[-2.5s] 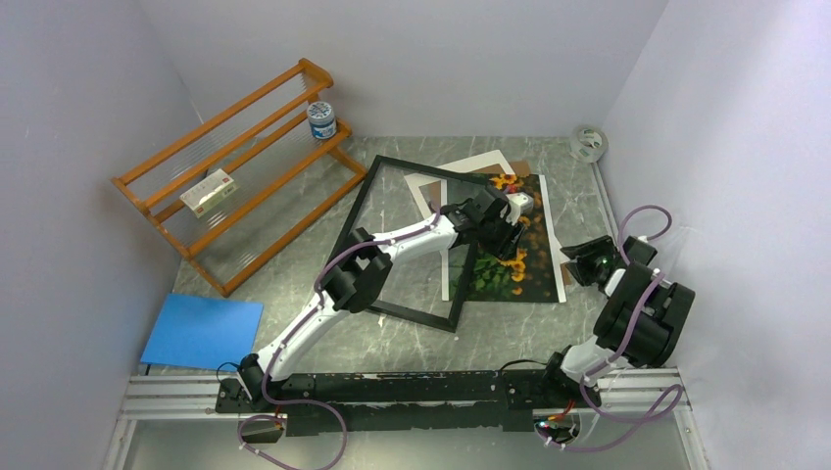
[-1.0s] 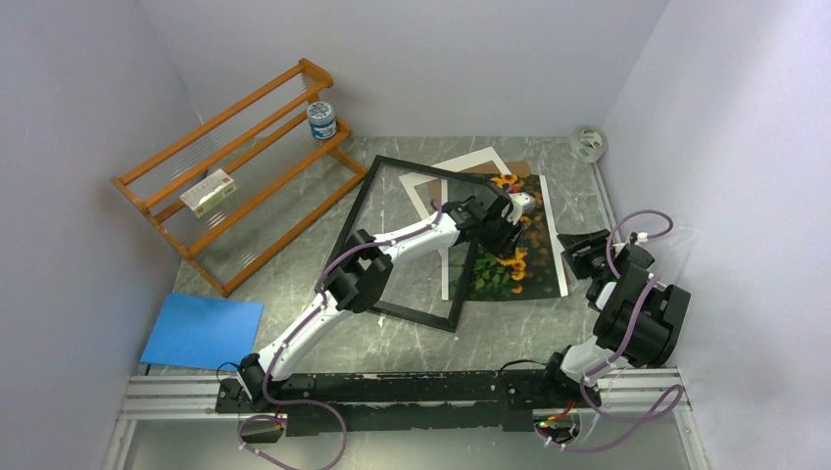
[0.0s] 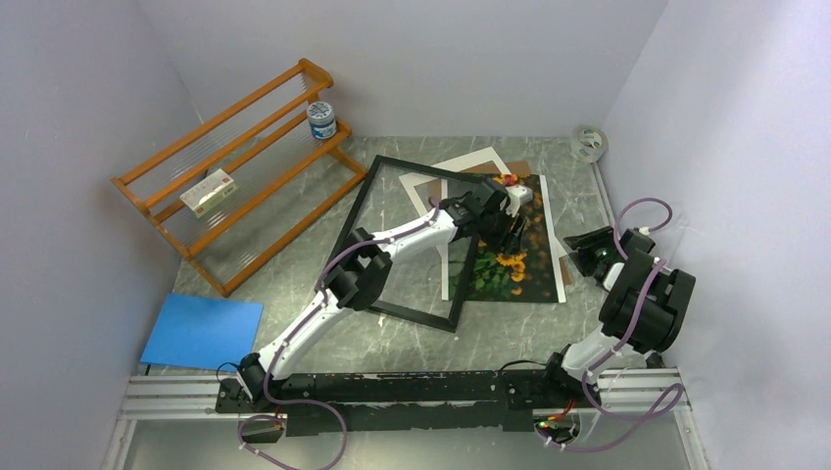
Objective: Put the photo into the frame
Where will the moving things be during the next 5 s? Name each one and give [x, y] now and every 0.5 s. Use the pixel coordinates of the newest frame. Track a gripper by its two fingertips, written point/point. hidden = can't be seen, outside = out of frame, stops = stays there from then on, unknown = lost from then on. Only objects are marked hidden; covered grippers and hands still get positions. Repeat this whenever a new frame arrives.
robot's left gripper: [505, 243]/[519, 252] [509, 233]/[521, 241] [510, 243]/[515, 247] [509, 245]/[515, 249] [509, 246]/[514, 249] [509, 246]/[514, 249] [509, 246]/[514, 249] [509, 246]/[513, 249] [509, 246]/[513, 249] [509, 246]/[515, 250] [466, 230]/[483, 237]
robot's right gripper: [566, 240]/[571, 254] [564, 244]/[569, 258] [558, 236]/[561, 249] [557, 237]/[557, 241] [555, 229]/[557, 236] [554, 228]/[557, 236] [556, 228]/[557, 230] [557, 216]/[560, 223] [565, 221]/[568, 228] [557, 227]/[562, 236] [539, 215]/[556, 232]

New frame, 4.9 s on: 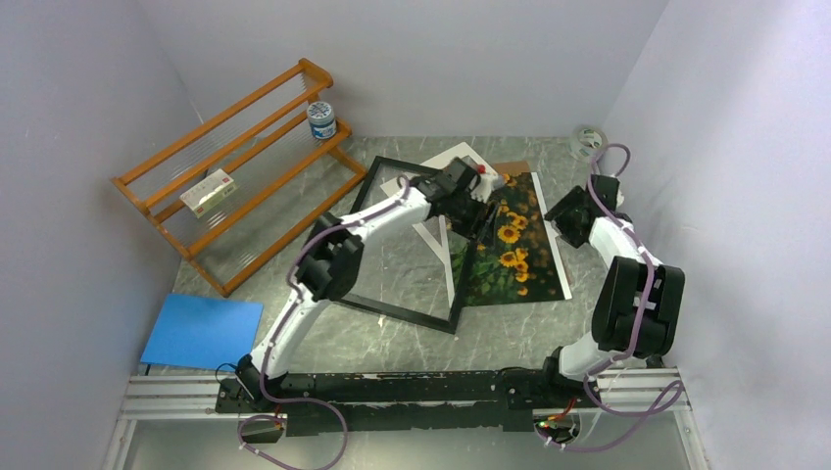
black picture frame: [409, 240] [409, 240] [409, 240] [409, 240] [409, 244] [419, 278] [420, 284] stops
robot's left gripper: [477, 240]/[493, 246] [352, 210]/[380, 212] [329, 221]/[356, 220] [332, 222]/[359, 221] [345, 235]/[365, 233] [350, 282]/[371, 282] [348, 260]/[377, 259] [392, 168]/[415, 169] [380, 169]/[400, 168] [389, 179]/[401, 179] [392, 184]/[401, 184]
robot's right gripper: [546, 218]/[562, 234] [472, 211]/[495, 223] [472, 224]/[485, 229] [468, 225]/[485, 232] [459, 230]/[479, 241] [470, 249]/[489, 261] [477, 219]/[501, 234] [467, 172]/[483, 186] [425, 162]/[436, 179] [420, 170]/[430, 187] [415, 169]/[423, 186]

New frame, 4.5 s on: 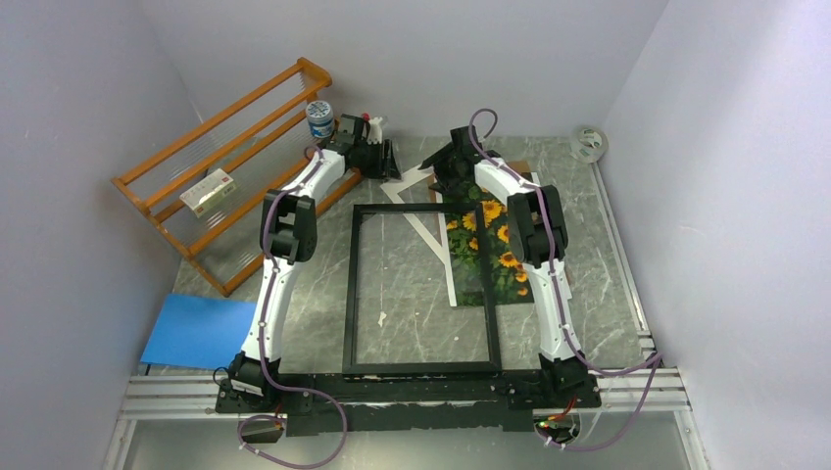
white mat board: [473, 221] [473, 221] [473, 220] [471, 215] [470, 210] [470, 211] [470, 213] [470, 212] [470, 211] [470, 209] [472, 204]
sunflower photo: [500, 239] [501, 238] [501, 235] [501, 230] [500, 227] stops
robot's left gripper: [389, 179]/[401, 178] [392, 184]/[401, 184] [389, 184]/[399, 184] [385, 181]/[406, 184] [385, 178]/[407, 182] [390, 171]/[411, 177] [396, 176]/[409, 179] [396, 182]/[403, 182] [396, 184]/[403, 184] [389, 184]/[402, 185] [361, 181]/[385, 182]
robot's right gripper: [420, 170]/[430, 187] [416, 169]/[424, 186] [411, 167]/[417, 182] [411, 166]/[414, 177] [412, 162]/[415, 172] [412, 162]/[415, 171] [412, 161]/[415, 170] [420, 167]/[426, 179] [414, 169]/[419, 180] [414, 166]/[414, 167] [417, 155]/[417, 155]

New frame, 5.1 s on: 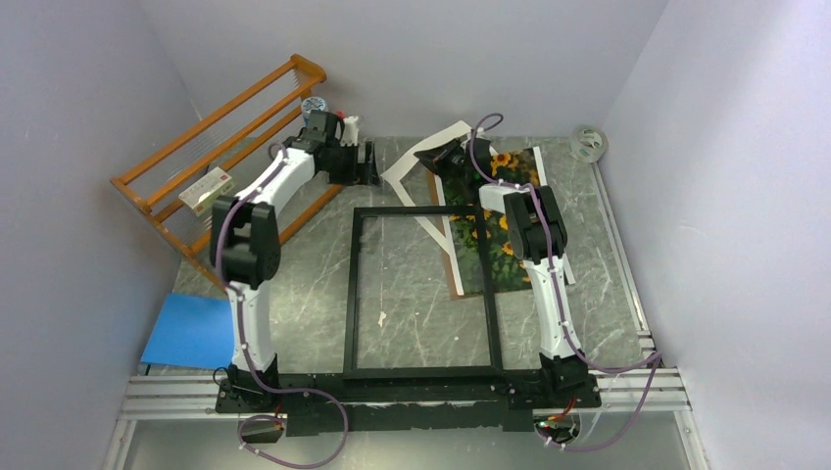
black picture frame: [421, 291] [421, 291] [421, 291] [421, 291] [421, 291] [420, 291] [409, 289] [394, 285] stops
white mat board: [473, 203] [473, 190] [480, 184] [482, 186] [482, 187] [483, 187] [494, 190] [513, 190] [525, 185] [525, 178] [524, 171]
sunflower photo: [501, 221] [500, 213] [500, 215] [499, 220] [499, 221] [499, 221] [506, 222] [521, 218] [533, 216] stops
robot's left gripper: [355, 184]/[380, 185] [345, 250]/[369, 248] [346, 233]/[372, 232] [346, 238]/[365, 237] [352, 244]/[364, 243] [354, 243]/[359, 243] [340, 240]/[346, 239] [322, 239]/[328, 238] [323, 237]/[329, 236] [318, 235]/[334, 232] [315, 196]/[344, 192]
robot's right gripper: [417, 154]/[417, 154] [425, 136]/[425, 136] [444, 125]/[444, 125] [447, 125]/[447, 125] [449, 129]/[449, 129] [449, 129]/[449, 129] [465, 126]/[465, 126] [487, 116]/[487, 116] [495, 114]/[495, 114] [496, 104]/[496, 104] [495, 92]/[495, 93]

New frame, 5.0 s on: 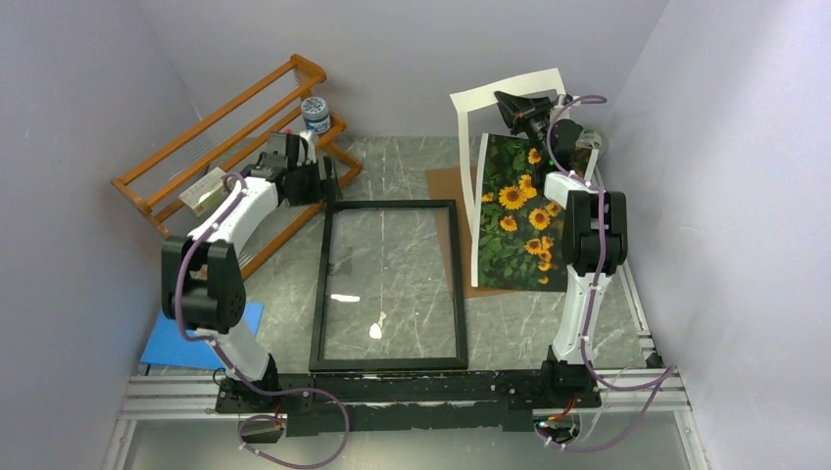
white mat board: [525, 171] [515, 165] [506, 158] [504, 154] [496, 149] [483, 128] [468, 105] [435, 101] [420, 105] [409, 118] [407, 147]
sunflower photo: [532, 214] [531, 222] [530, 230] [531, 231] [531, 235] [531, 239] stops
robot's left gripper: [313, 201]/[342, 197] [402, 135]/[426, 143] [429, 127]/[445, 130] [443, 117]/[447, 117] [443, 115]/[443, 115] [449, 66]/[449, 66] [430, 78]/[430, 78] [358, 60]/[358, 60] [324, 66]/[324, 66] [306, 66]/[306, 66] [302, 66]/[303, 71]
robot's right gripper: [495, 93]/[495, 93] [475, 98]/[475, 98] [474, 95]/[474, 95] [473, 93]/[472, 94] [477, 95]/[470, 113] [489, 143]/[497, 161] [505, 156]/[525, 173] [518, 100]/[546, 106] [492, 117]/[504, 106] [488, 125]/[488, 124] [486, 137]/[486, 137]

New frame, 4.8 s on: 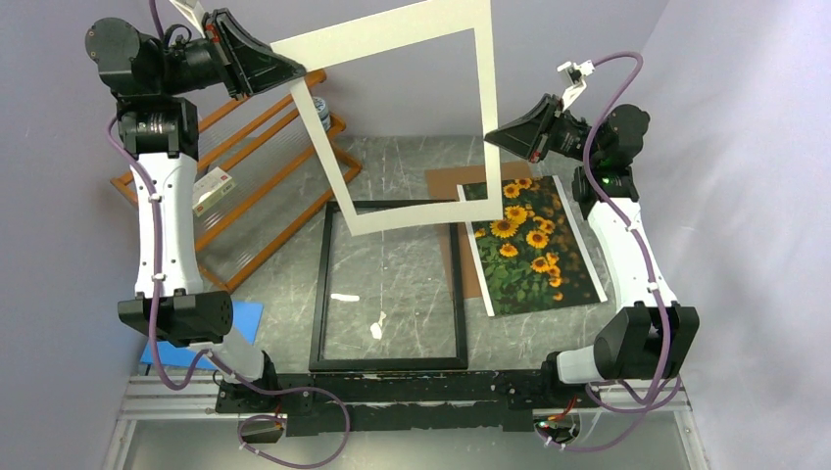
white mat board: [405, 118] [409, 194] [414, 262] [410, 273] [404, 280] [403, 278] [399, 278] stops
robot's left gripper: [303, 67]/[303, 67] [282, 88]/[304, 86] [262, 196]/[293, 182] [288, 250]/[313, 235] [298, 258]/[321, 243] [303, 261]/[325, 246] [321, 274]/[336, 262] [324, 273]/[341, 260] [320, 268]/[341, 251] [310, 264]/[334, 248] [312, 259]/[335, 245]
robot's right gripper: [486, 135]/[486, 134] [474, 168]/[474, 168] [469, 257]/[469, 257] [464, 277]/[464, 277] [454, 275]/[454, 275] [455, 264]/[456, 264] [451, 270]/[451, 270] [451, 272]/[451, 273] [444, 275]/[450, 279] [451, 270]/[466, 275] [454, 273]/[459, 275]

